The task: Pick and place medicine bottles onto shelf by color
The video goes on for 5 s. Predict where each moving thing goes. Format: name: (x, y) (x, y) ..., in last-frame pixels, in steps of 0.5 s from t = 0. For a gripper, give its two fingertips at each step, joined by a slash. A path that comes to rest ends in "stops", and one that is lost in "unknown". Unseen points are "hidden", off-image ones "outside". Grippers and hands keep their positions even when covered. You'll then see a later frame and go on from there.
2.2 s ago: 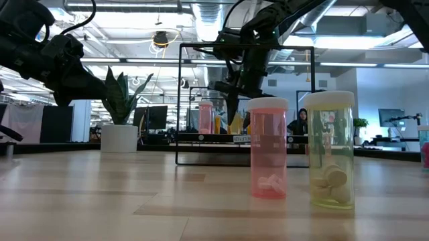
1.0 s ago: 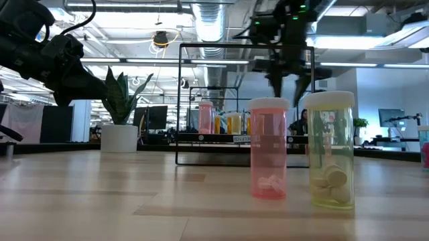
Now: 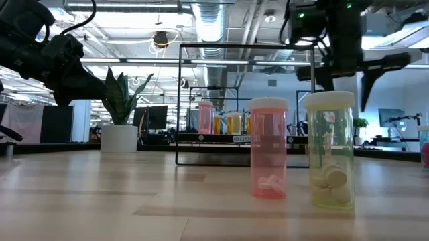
blue bottle with red pills: (427, 148) (427, 148) (427, 148) (427, 148) (427, 148) (424, 148) (407, 138) (366, 112) hidden hidden (252, 113)
robot's right gripper: (338, 113)/(365, 111) (383, 121)/(427, 118) (399, 127)/outside (392, 149)/outside (399, 148)/outside (403, 148)/outside (393, 140)/(419, 142) (360, 115)/(377, 116) (308, 103)/(320, 103) (270, 107)/(281, 108) (248, 114)/(259, 115)

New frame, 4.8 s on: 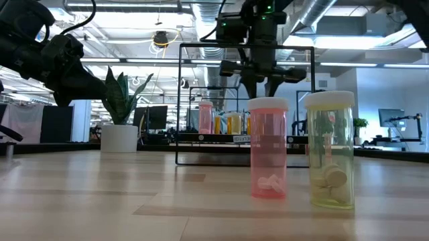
blue bottle with red pills: hidden (249, 113) (241, 114) (240, 116) (240, 118) stops
robot's right gripper: (255, 111)/(266, 112) (238, 113)/(249, 115) (234, 113)/(245, 115) (233, 113)/(244, 114) (235, 121)/(246, 122) (233, 122)/(245, 123) (233, 122)/(244, 124) (229, 122)/(246, 124) (231, 116)/(254, 117) (240, 105)/(263, 106) (285, 105)/(313, 105)

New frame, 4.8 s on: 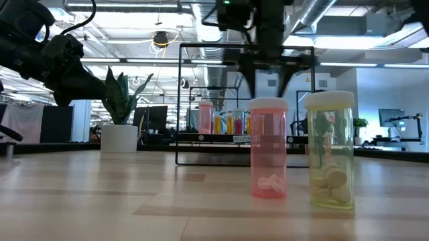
robot's right gripper: (255, 103)/(280, 104) (323, 103)/(356, 103) (326, 112)/(352, 112) (322, 120)/(343, 121) (319, 137)/(338, 138) (318, 139)/(337, 141) (317, 143)/(334, 146) (320, 143)/(329, 144) (319, 127)/(330, 128) (309, 119)/(320, 120) (292, 114)/(303, 115)

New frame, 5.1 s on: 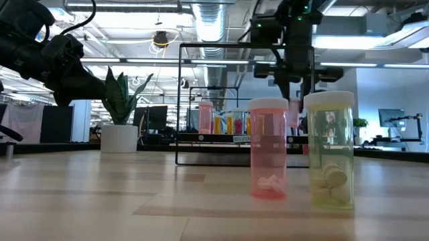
pink pill bottle: (292, 112) (276, 111) (263, 110) (257, 111) (252, 113) (248, 115) (245, 116) (244, 115) stops
robot's right gripper: (288, 112)/(300, 113) (265, 114)/(277, 115) (255, 110)/(267, 111) (250, 117)/(263, 118) (242, 115)/(255, 116) (240, 114)/(252, 116) (236, 114)/(248, 116) (235, 113)/(247, 115) (236, 119)/(249, 121) (234, 120)/(246, 122) (232, 121)/(247, 123)

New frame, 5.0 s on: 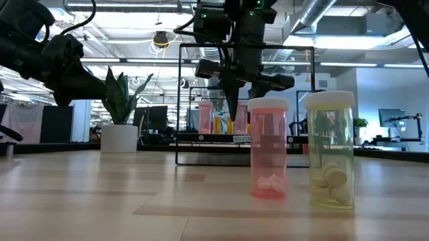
robot's right gripper: (232, 121)/(247, 123) (231, 118)/(257, 121) (240, 97)/(266, 101) (289, 88)/(317, 90) (342, 88)/(378, 89) (367, 83)/(413, 88) (351, 49)/(386, 70) (348, 39)/(367, 84) (332, 73)/(349, 101) (326, 118)/(341, 133) (322, 118)/(336, 132)

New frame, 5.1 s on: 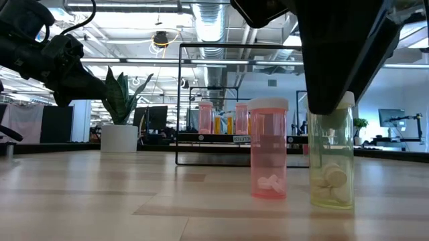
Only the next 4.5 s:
yellow pill bottle: (330, 150) (351, 143) (340, 96) (345, 87) (350, 95) (301, 114) hidden hidden hidden hidden
robot's right gripper: (324, 119)/(336, 131) (336, 117)/(347, 124) (317, 66)/(328, 68) (380, 85)/(397, 87) (339, 92)/(353, 94) (288, 107)/(299, 108) (257, 108)/(267, 109) (253, 110)/(262, 111) (253, 112)/(263, 114) (251, 115)/(262, 116)

